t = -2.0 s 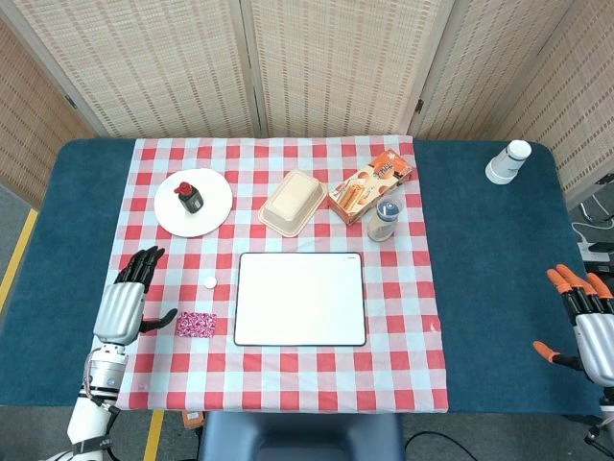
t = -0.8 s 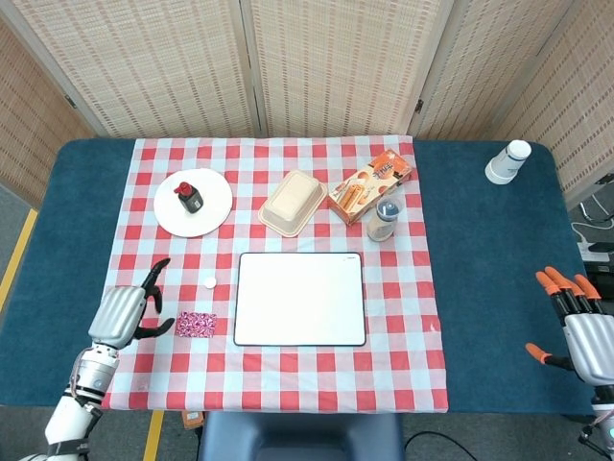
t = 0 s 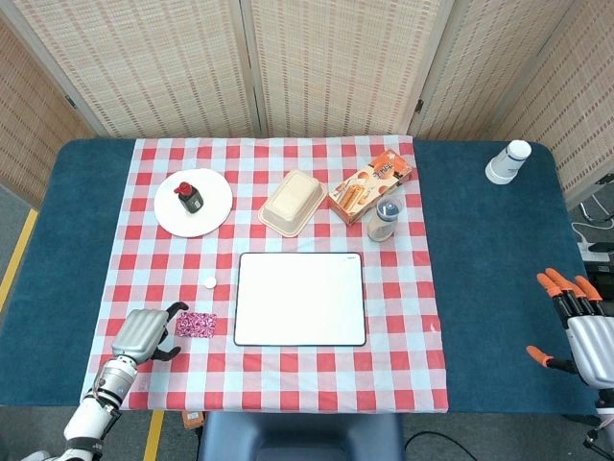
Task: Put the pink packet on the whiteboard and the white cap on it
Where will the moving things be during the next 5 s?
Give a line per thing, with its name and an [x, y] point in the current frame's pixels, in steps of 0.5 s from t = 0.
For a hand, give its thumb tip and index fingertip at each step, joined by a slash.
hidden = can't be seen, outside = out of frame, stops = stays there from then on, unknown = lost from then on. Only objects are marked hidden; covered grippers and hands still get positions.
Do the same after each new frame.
pink patterned packet: [196, 325] [196, 325] [196, 325] [196, 325] [196, 325] [199, 323] [207, 320] [240, 308] [282, 303] [301, 300] [303, 298]
left robot hand: [179, 349]/[187, 307] [190, 338]/[195, 303] [196, 344]/[201, 309] [197, 343]/[202, 309] [197, 341]/[202, 310] [199, 338]/[204, 310] [205, 334]/[210, 305] [237, 321]/[244, 292] [278, 315]/[287, 286] [297, 312]/[306, 281] [290, 306]/[300, 272]
right robot hand: [528, 348]/[538, 275] [529, 347]/[539, 274] [530, 346]/[541, 274] [531, 345]/[542, 273] [531, 345]/[543, 273] [530, 345]/[542, 273] [531, 344]/[543, 272] [535, 344]/[549, 271] [538, 342]/[556, 269] stops

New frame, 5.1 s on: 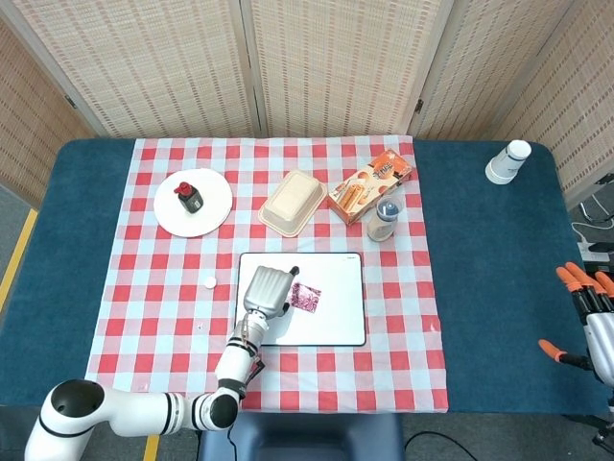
small white cap: [210, 282] hidden [210, 282] [210, 282] [210, 282] [212, 282] [224, 279] [285, 293] [312, 301] [309, 296] [307, 295]
left robot hand: [288, 304]/[297, 270] [215, 284]/[219, 256] [213, 293]/[217, 268] [212, 292]/[216, 269] [211, 290]/[214, 268] [211, 290]/[214, 270] [224, 287]/[227, 267] [284, 301]/[290, 279] [310, 309]/[318, 285] [308, 306]/[316, 278] [304, 303]/[312, 273]
right robot hand: [540, 342]/[558, 269] [533, 346]/[546, 273] [533, 344]/[547, 272] [532, 343]/[546, 271] [532, 343]/[545, 271] [534, 342]/[549, 271] [533, 342]/[548, 271] [534, 340]/[549, 268] [539, 340]/[556, 268] [536, 340]/[552, 269] [533, 342]/[547, 271]

